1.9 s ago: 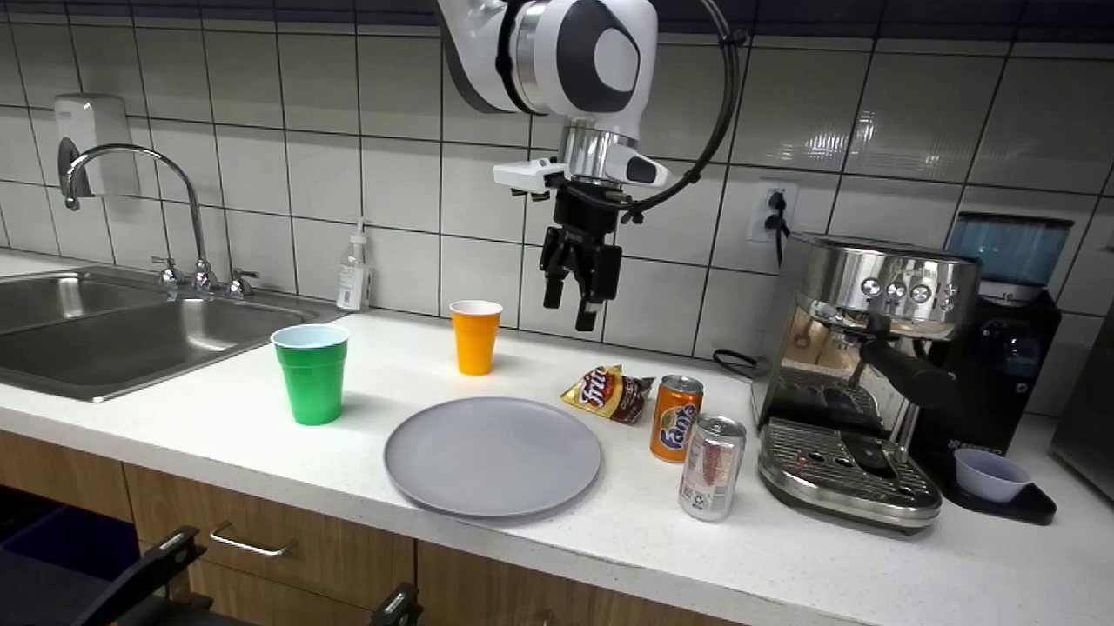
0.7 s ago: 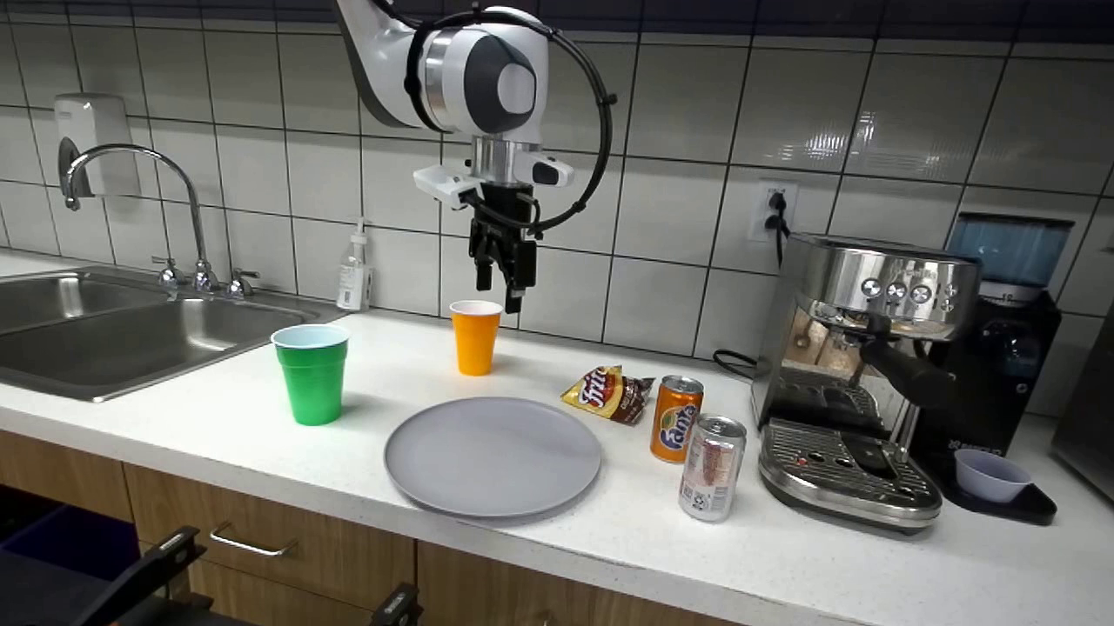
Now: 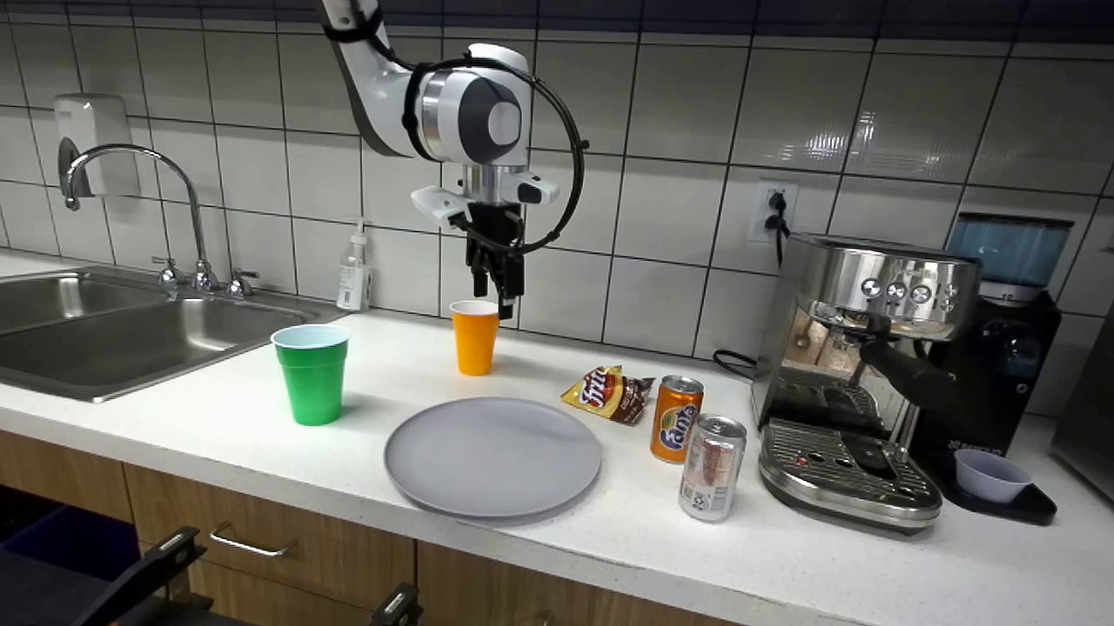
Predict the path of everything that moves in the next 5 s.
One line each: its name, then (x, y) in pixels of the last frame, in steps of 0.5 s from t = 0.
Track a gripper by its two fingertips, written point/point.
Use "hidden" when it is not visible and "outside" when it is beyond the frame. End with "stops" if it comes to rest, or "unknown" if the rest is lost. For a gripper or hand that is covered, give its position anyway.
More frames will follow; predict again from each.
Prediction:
orange plastic cup: (475, 336) (475, 336) (475, 336) (475, 336) (476, 336) (479, 337) (483, 337) (486, 333) (493, 332) (504, 337) (529, 363)
gripper: (506, 319)/(480, 299) (502, 321)/(478, 301) (502, 327)/(478, 308) (506, 333)/(482, 314) (503, 339)/(484, 324) (495, 338)/(490, 334) (495, 333)/(493, 332) (496, 321)/(495, 320) (501, 319)/(499, 318) (517, 330)/(515, 328) (545, 354)/(544, 353)

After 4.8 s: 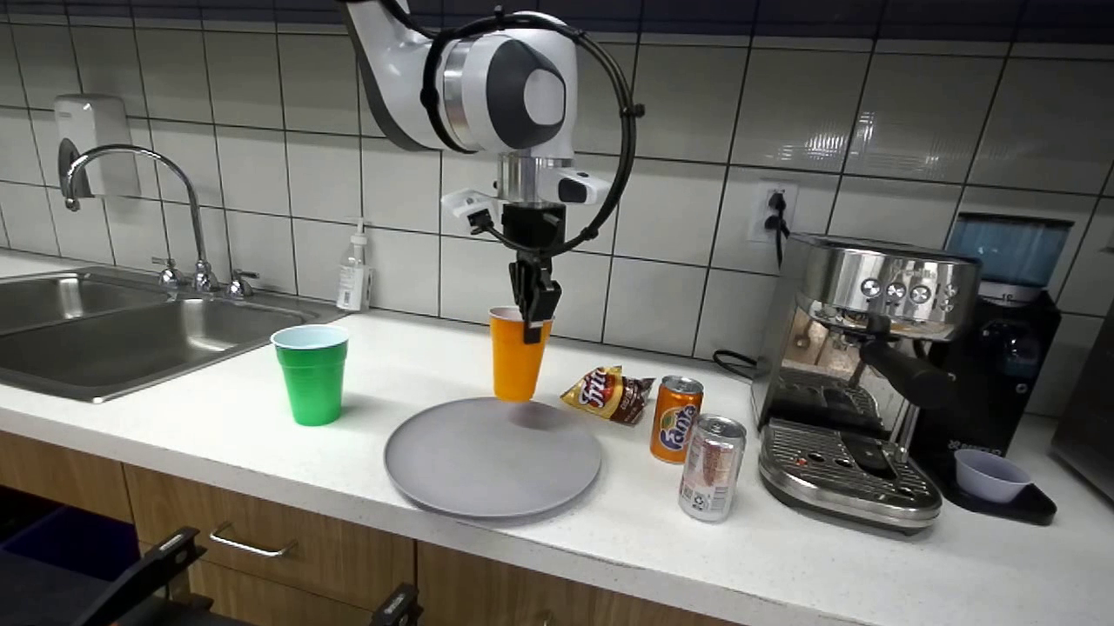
orange plastic cup: (519, 353) (545, 379) (550, 392) (549, 400) stops
gripper: (533, 344)/(531, 343) (558, 370)/(557, 369) (562, 382)/(560, 380) (559, 390)/(558, 389) (562, 396)/(555, 386) (564, 388)/(545, 364) (535, 367)/(516, 340) (473, 347)/(452, 321) (407, 337)/(387, 313) (353, 333)/(327, 312) (325, 336)/(299, 317)

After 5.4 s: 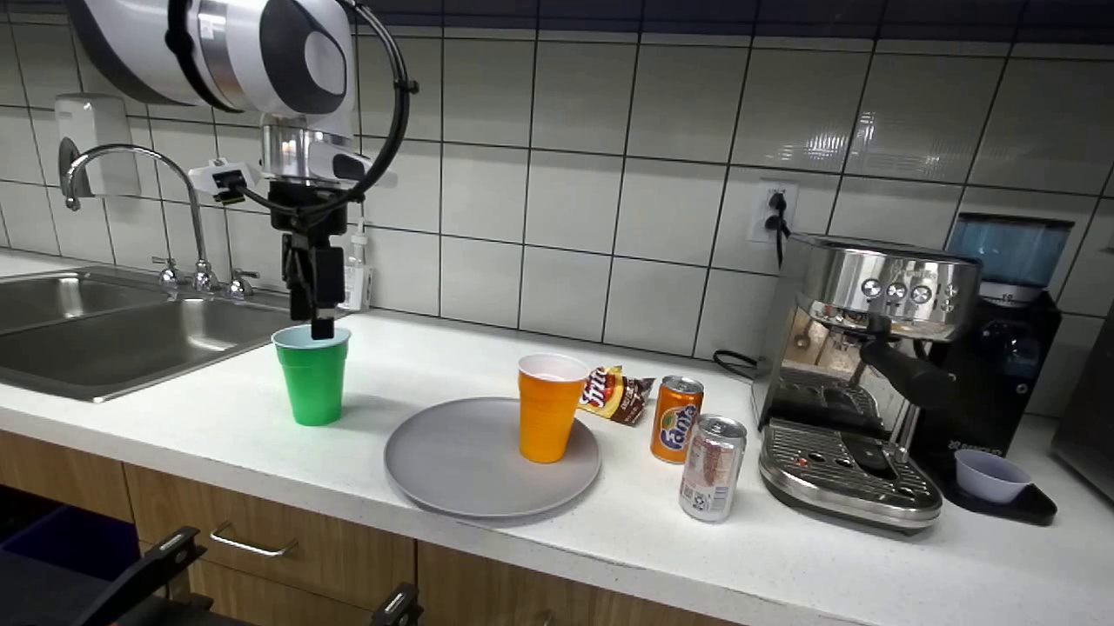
green plastic cup: (312, 372) (312, 372) (312, 372) (312, 372) (312, 372) (312, 372) (312, 371) (313, 368) (331, 356) (353, 349) (389, 365)
gripper: (325, 337)/(299, 320) (329, 346)/(305, 331) (336, 351)/(313, 338) (333, 355)/(310, 342) (334, 362)/(312, 350) (327, 367)/(318, 362) (323, 356)/(322, 355) (316, 345)/(315, 345) (327, 321)/(326, 320) (358, 330)/(357, 328) (393, 347)/(392, 345)

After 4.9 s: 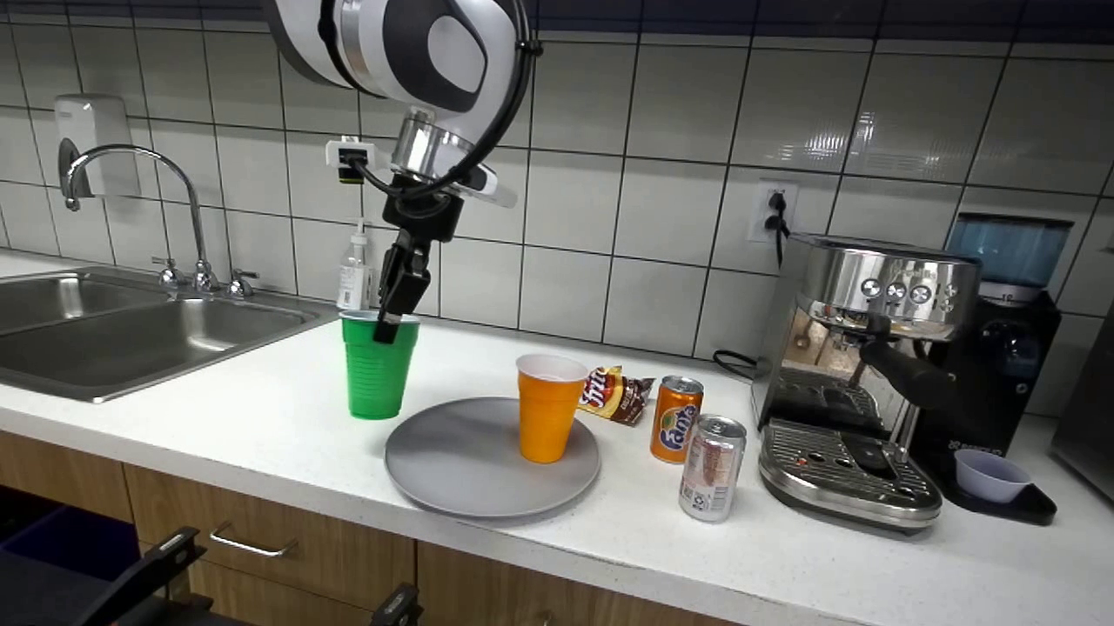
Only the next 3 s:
green plastic cup: (378, 362) (418, 373) (449, 393) (449, 407) stops
gripper: (384, 343)/(383, 342) (424, 355)/(423, 354) (453, 376)/(452, 375) (461, 396)/(454, 386) (473, 397)/(451, 372) (474, 378)/(448, 349) (464, 348)/(437, 319)

